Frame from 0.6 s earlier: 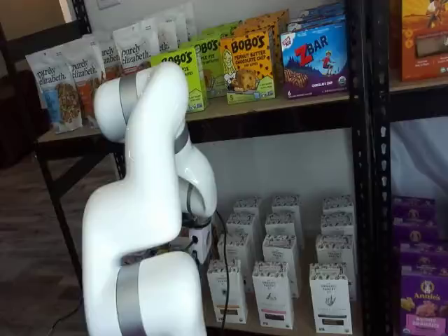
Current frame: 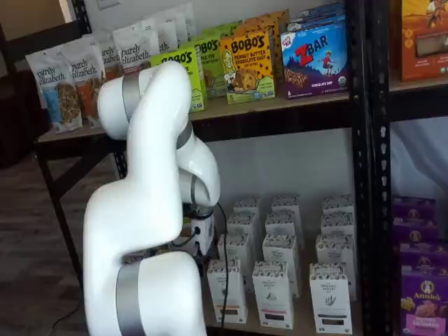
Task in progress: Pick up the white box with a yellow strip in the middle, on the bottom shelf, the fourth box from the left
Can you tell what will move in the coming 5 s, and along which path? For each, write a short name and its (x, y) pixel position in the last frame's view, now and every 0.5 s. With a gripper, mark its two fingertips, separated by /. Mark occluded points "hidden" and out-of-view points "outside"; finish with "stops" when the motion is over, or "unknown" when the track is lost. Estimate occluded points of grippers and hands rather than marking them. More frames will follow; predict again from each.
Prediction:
gripper: (200, 272)/(208, 252) (204, 270)/(211, 250) (209, 269)/(216, 249) (214, 271)/(220, 251) (217, 274)/(223, 254) (219, 278)/(225, 259) (220, 281)/(226, 262) (220, 284)/(226, 264) (220, 285)/(224, 269) stops

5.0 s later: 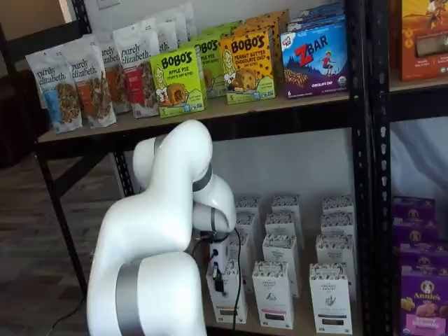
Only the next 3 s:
white box with yellow strip: (227, 292) (227, 294) (226, 295) (224, 304) (221, 310) (218, 308) (215, 306)
gripper: (220, 285)/(224, 271) (220, 284)/(224, 272) (219, 286)/(223, 273) (217, 291)/(221, 279) (215, 302)/(219, 289) (213, 308)/(218, 293) (208, 298)/(213, 283)

